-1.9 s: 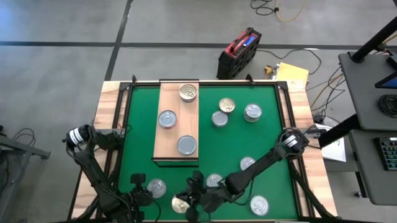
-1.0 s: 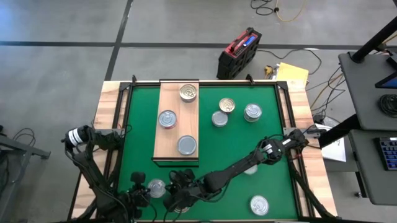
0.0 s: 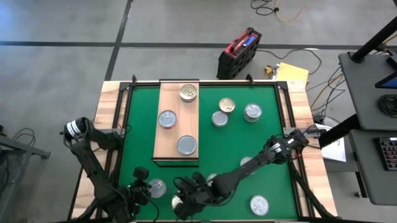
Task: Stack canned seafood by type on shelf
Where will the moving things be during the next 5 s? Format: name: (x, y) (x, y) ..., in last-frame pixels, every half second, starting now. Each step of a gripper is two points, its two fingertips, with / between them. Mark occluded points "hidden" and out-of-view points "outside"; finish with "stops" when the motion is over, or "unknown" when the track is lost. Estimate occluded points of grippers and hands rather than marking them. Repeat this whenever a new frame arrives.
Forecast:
red and white seafood can: (157, 188) (157, 188) (157, 188) (157, 188) (157, 188) (155, 186) (153, 183) stops
robot's left gripper: (151, 186)/(151, 186) (153, 190)/(153, 190) (152, 190)/(152, 190) (150, 188)/(150, 188) (150, 188)/(150, 188) (147, 188)/(147, 188) (145, 181)/(145, 181) (153, 189)/(153, 189) (152, 189)/(152, 189) (149, 185)/(149, 185) (153, 188)/(153, 188)
robot's right gripper: (178, 195)/(178, 195) (190, 187)/(190, 187) (192, 186)/(192, 185) (193, 185)/(193, 185) (193, 185)/(193, 185) (193, 185)/(193, 185) (193, 185)/(193, 185) (193, 184)/(193, 184) (192, 173)/(192, 173) (214, 150)/(214, 150) (227, 156)/(227, 156)

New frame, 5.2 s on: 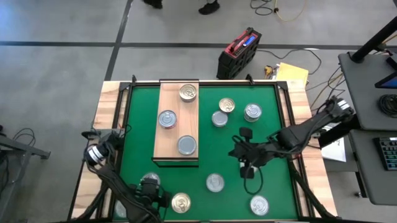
robot's left gripper: (153, 187)/(153, 187) (151, 184)/(151, 184) (152, 187)/(152, 187) (153, 188)/(153, 188) (156, 192)/(156, 192) (157, 191)/(157, 191) (157, 192)/(157, 192) (160, 193)/(160, 193) (161, 195)/(161, 195) (163, 196)/(163, 196) (164, 201)/(164, 201)

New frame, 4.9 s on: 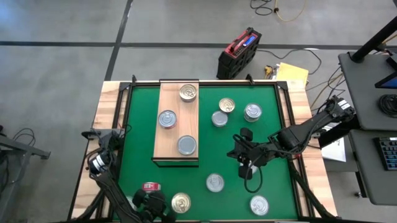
robot's left gripper: (164, 198)/(164, 198) (164, 212)/(164, 212) (155, 199)/(155, 199) (143, 186)/(143, 186) (142, 185)/(142, 185) (144, 185)/(144, 185) (148, 183)/(148, 192) (149, 182)/(149, 193) (150, 182)/(150, 192) (151, 185)/(151, 191) (152, 188)/(152, 194)
robot's right gripper: (228, 155)/(228, 155) (228, 155)/(228, 155) (228, 155)/(228, 155) (227, 154)/(227, 154) (227, 154)/(227, 154) (227, 154)/(227, 154) (227, 155)/(227, 154) (228, 155)/(228, 155) (227, 155)/(227, 155) (226, 155)/(226, 155) (222, 162)/(222, 162)

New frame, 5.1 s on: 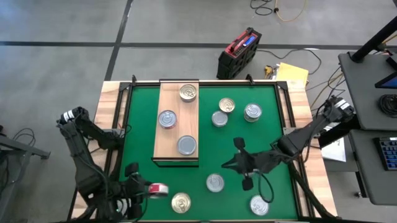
red and white seafood can: (158, 190) (164, 177) (168, 172) (175, 181) (178, 186) (180, 188) (186, 185) (195, 180) (200, 186) (204, 190) (203, 189)
robot's left gripper: (154, 185)/(155, 192) (158, 172)/(159, 179) (161, 168)/(163, 175) (168, 177)/(171, 183) (172, 183)/(174, 189) (173, 184)/(176, 192) (171, 178)/(176, 191) (167, 171)/(172, 183) (168, 172)/(172, 183) (176, 186)/(179, 194) (183, 189)/(183, 189)
robot's right gripper: (222, 167)/(222, 167) (219, 170)/(219, 170) (207, 176)/(207, 169) (191, 191)/(190, 174) (186, 195)/(183, 178) (185, 190)/(184, 183) (195, 185)/(194, 178) (201, 183)/(201, 176) (205, 188)/(204, 182) (210, 189)/(208, 185) (208, 188)/(207, 185)

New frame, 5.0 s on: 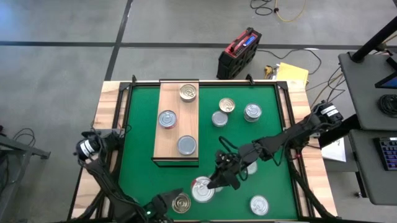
red and white seafood can: (203, 189) (199, 186) (199, 186) (198, 183) (198, 185) (197, 186) (193, 187) (189, 189) (186, 191) stops
robot's left gripper: (183, 189)/(183, 189) (186, 187)/(185, 186) (189, 186)/(187, 184) (194, 187)/(191, 185) (195, 185)/(193, 183) (195, 185)/(194, 186) (186, 185)/(186, 187) (180, 188)/(181, 192) (182, 191)/(183, 196) (183, 193)/(185, 197) (184, 194)/(185, 198)
robot's right gripper: (208, 188)/(207, 185) (204, 184)/(204, 181) (204, 184)/(203, 181) (203, 181)/(202, 179) (203, 182)/(202, 179) (203, 181)/(202, 177) (210, 180)/(207, 173) (215, 190)/(212, 179) (205, 195)/(202, 183) (200, 198)/(195, 185) (196, 199)/(192, 190)

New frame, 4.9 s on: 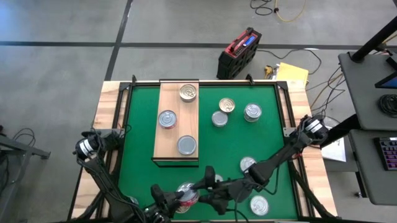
red and white seafood can: (187, 194) (188, 193) (190, 187) (192, 180) (196, 166) (200, 152) (202, 143) (198, 139) (194, 134) (188, 128) (181, 121)
robot's left gripper: (184, 194)/(185, 198) (184, 193)/(185, 199) (182, 190)/(185, 197) (172, 183)/(178, 193) (164, 176)/(168, 187) (187, 190)/(187, 201) (199, 201)/(195, 212) (182, 174)/(181, 186) (155, 132)/(158, 143) (146, 121)/(150, 133) (146, 119)/(151, 130)
robot's right gripper: (196, 199)/(191, 189) (195, 197)/(193, 192) (198, 192)/(196, 187) (200, 185)/(199, 180) (190, 159)/(188, 153) (203, 141)/(202, 134) (212, 151)/(210, 145) (212, 151)/(210, 146) (196, 135)/(195, 130) (187, 126)/(185, 121) (186, 126)/(186, 121)

